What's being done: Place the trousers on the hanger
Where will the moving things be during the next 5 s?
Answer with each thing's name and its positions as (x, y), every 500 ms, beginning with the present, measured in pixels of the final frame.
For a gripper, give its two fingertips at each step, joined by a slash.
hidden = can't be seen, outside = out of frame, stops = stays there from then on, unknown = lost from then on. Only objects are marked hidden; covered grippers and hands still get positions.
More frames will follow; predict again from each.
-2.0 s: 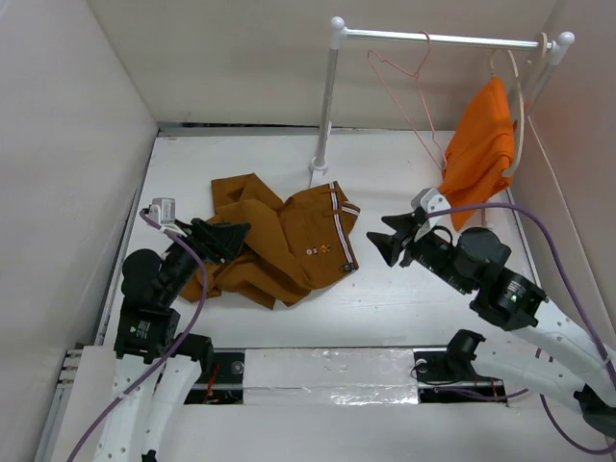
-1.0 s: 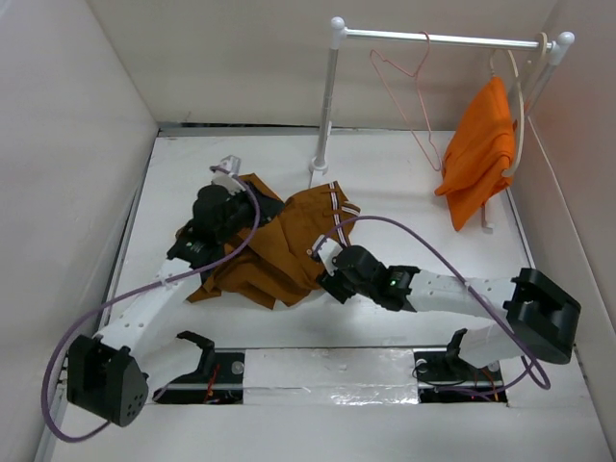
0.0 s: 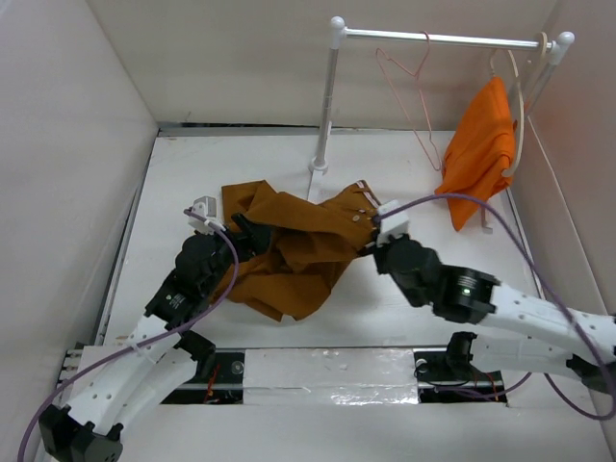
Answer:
brown trousers: (292, 245) (319, 264) (319, 264) (317, 266) (309, 259) (272, 261) (301, 254) (329, 247) (322, 243) (319, 243) (312, 247)
robot's left gripper: (245, 233)/(271, 226) (234, 256)/(263, 242) (206, 259)/(229, 237) (191, 280)/(206, 257) (204, 247)/(205, 245) (124, 159)/(125, 155) (169, 127)/(171, 124) (216, 206)/(230, 194) (247, 260)/(267, 248) (252, 241)/(254, 239) (186, 189)/(188, 187)
robot's right gripper: (373, 235)/(373, 235) (422, 247)/(422, 247) (428, 244)/(428, 244) (432, 229)/(432, 229) (415, 229)/(415, 229) (325, 265)/(325, 265) (433, 216)/(433, 216) (404, 218)/(404, 218) (414, 209)/(414, 209) (418, 211)/(418, 211) (452, 215)/(452, 215)

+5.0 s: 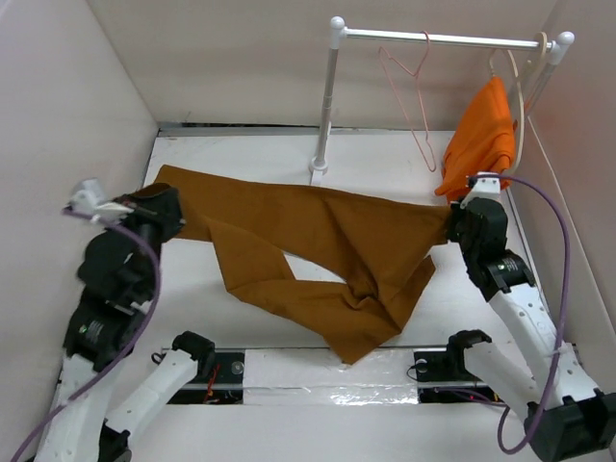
brown trousers: (312, 247) (314, 251) (297, 265) (294, 264) (293, 264) (293, 264) (291, 265) (285, 263) stops
robot's left gripper: (176, 188)/(179, 186) (99, 232)/(102, 229) (156, 219)/(185, 199) (202, 189)/(227, 175) (185, 177)/(207, 167) (196, 176)/(214, 169) (189, 180)/(192, 179) (141, 173)/(143, 171) (241, 154)/(260, 146) (314, 208)/(343, 205) (388, 264)/(415, 282)
robot's right gripper: (456, 215)/(456, 215) (479, 202)/(479, 202) (445, 178)/(475, 184) (429, 210)/(429, 210) (393, 235)/(395, 234) (377, 252)/(379, 251) (387, 240)/(390, 238) (411, 236)/(429, 237) (443, 251)/(462, 260) (443, 251)/(443, 251) (452, 239)/(454, 239)

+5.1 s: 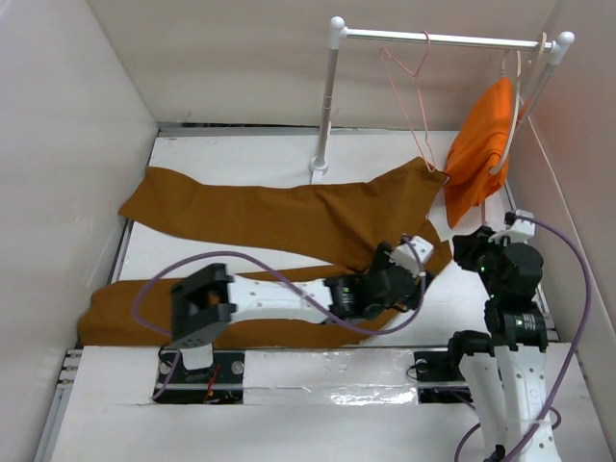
brown trousers: (283, 261) (282, 261) (277, 260) (247, 250) (260, 256) (274, 269) (282, 273) (284, 273) (286, 272) (297, 264) (299, 264)
robot's left gripper: (395, 263)/(421, 282) (418, 260)/(438, 280) (416, 262)/(418, 264) (346, 172)/(348, 172) (369, 222)/(371, 223) (407, 273)/(409, 275) (405, 274)/(424, 293) (320, 182)/(348, 185) (264, 216)/(285, 203) (238, 219)/(252, 199) (248, 202)/(269, 186)
robot's right gripper: (454, 235)/(460, 236) (478, 205)/(490, 204) (464, 213)/(475, 212) (441, 238)/(442, 238) (397, 243)/(415, 240) (419, 242)/(440, 244) (432, 240)/(461, 249) (434, 223)/(456, 231) (446, 223)/(450, 225) (473, 205)/(473, 205) (449, 213)/(459, 217)

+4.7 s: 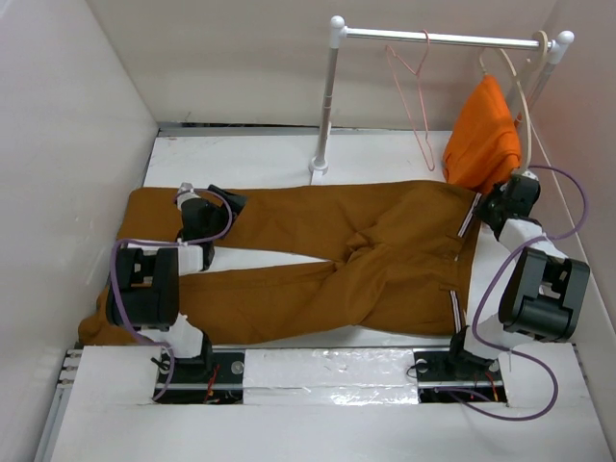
brown trousers: (298, 264) (300, 264) (301, 265) (301, 267) (301, 267) (301, 267) (306, 262) (326, 256) (332, 255) stops
robot's left gripper: (232, 217)/(246, 197) (258, 207)/(282, 194) (274, 216)/(300, 206) (265, 194)/(289, 180) (253, 193)/(263, 187) (223, 160)/(229, 156) (235, 178)/(243, 174) (232, 194)/(250, 180) (194, 227)/(206, 207) (159, 243)/(168, 223) (148, 243)/(155, 226)
robot's right gripper: (477, 208)/(481, 210) (418, 218)/(418, 218) (346, 272)/(361, 265) (345, 286)/(371, 276) (341, 251)/(341, 251) (244, 281)/(256, 262) (235, 274)/(235, 274) (265, 220)/(280, 208) (290, 219)/(296, 214) (332, 245)/(335, 243) (343, 259)/(349, 254)

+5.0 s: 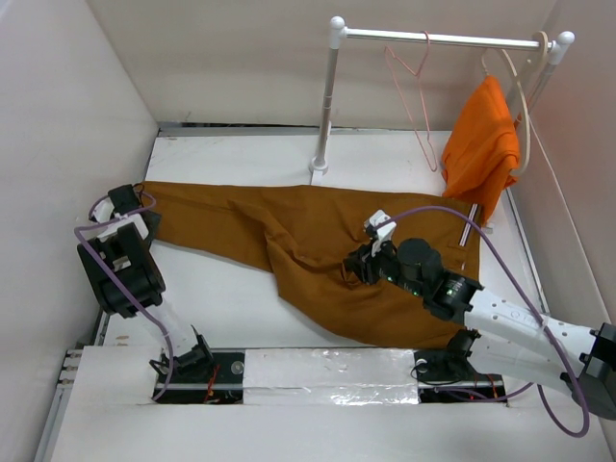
brown trousers: (332, 255) (332, 255) (331, 255) (310, 254) (284, 257) (285, 254) (288, 252) (287, 249) stops
robot's left gripper: (149, 241)/(154, 226) (149, 231)/(151, 229) (133, 209)/(134, 206) (92, 193)/(93, 189) (52, 200)/(54, 197) (87, 196)/(89, 193) (120, 186)/(123, 184) (131, 186)/(133, 184) (136, 188)/(139, 185) stops
robot's right gripper: (343, 259)/(348, 254) (343, 264)/(348, 259) (383, 242)/(391, 241) (466, 235)/(490, 252) (425, 231)/(427, 231) (413, 190)/(439, 197) (433, 270)/(438, 273) (422, 260)/(426, 261) (422, 233)/(432, 236) (426, 274)/(452, 290) (442, 274)/(452, 282)

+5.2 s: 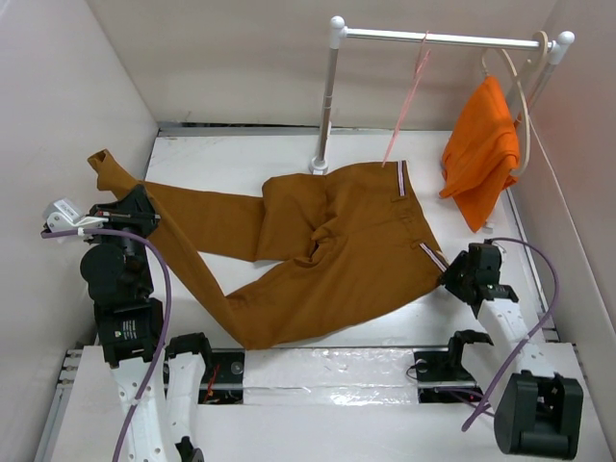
brown trousers: (287, 246) (302, 241) (317, 244) (311, 242) (306, 234) (308, 220) (311, 214) (311, 214) (311, 214) (311, 214) (317, 214)
robot's left gripper: (139, 185)/(141, 182) (139, 184)/(141, 182) (141, 191)/(143, 188) (147, 216)/(148, 213) (106, 214)/(107, 211) (113, 198)/(114, 195) (120, 184)/(124, 179) (117, 201)/(134, 182) (122, 217)/(144, 190) (150, 242)/(172, 218) (162, 235)/(175, 221)
robot's right gripper: (440, 278)/(450, 285) (468, 256)/(468, 256) (507, 267)/(507, 267) (500, 224)/(500, 224) (490, 205)/(490, 205) (485, 180)/(485, 180) (471, 174)/(476, 176) (465, 167)/(488, 177) (460, 228)/(465, 230) (450, 246)/(471, 259) (459, 244)/(459, 244)

